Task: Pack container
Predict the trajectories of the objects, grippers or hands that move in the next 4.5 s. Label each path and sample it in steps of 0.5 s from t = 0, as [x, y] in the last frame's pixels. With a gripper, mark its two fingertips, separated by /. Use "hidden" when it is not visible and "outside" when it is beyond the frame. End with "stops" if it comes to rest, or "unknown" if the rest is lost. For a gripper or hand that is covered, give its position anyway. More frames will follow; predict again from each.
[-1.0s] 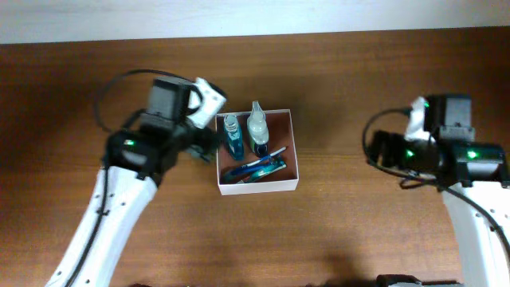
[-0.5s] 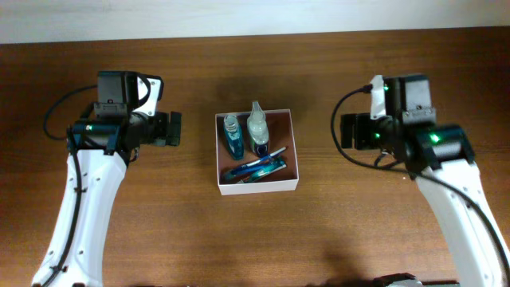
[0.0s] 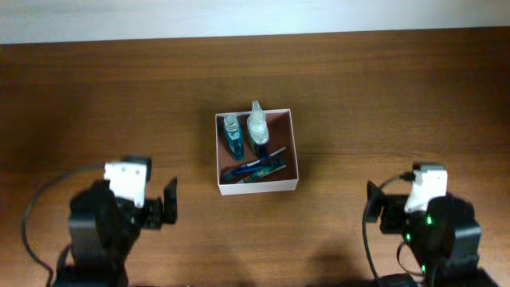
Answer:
robot's left gripper: [128, 176]/[174, 181] [128, 188]/[175, 192] [128, 188]/[175, 192] [129, 188]/[175, 193] [129, 188]/[175, 193] [129, 188]/[175, 193] [132, 186]/[177, 189] [136, 181]/[179, 186] stops
robot's right gripper: [369, 185]/[415, 185] [372, 190]/[418, 191] [365, 194]/[410, 192] [356, 174]/[398, 170] stops

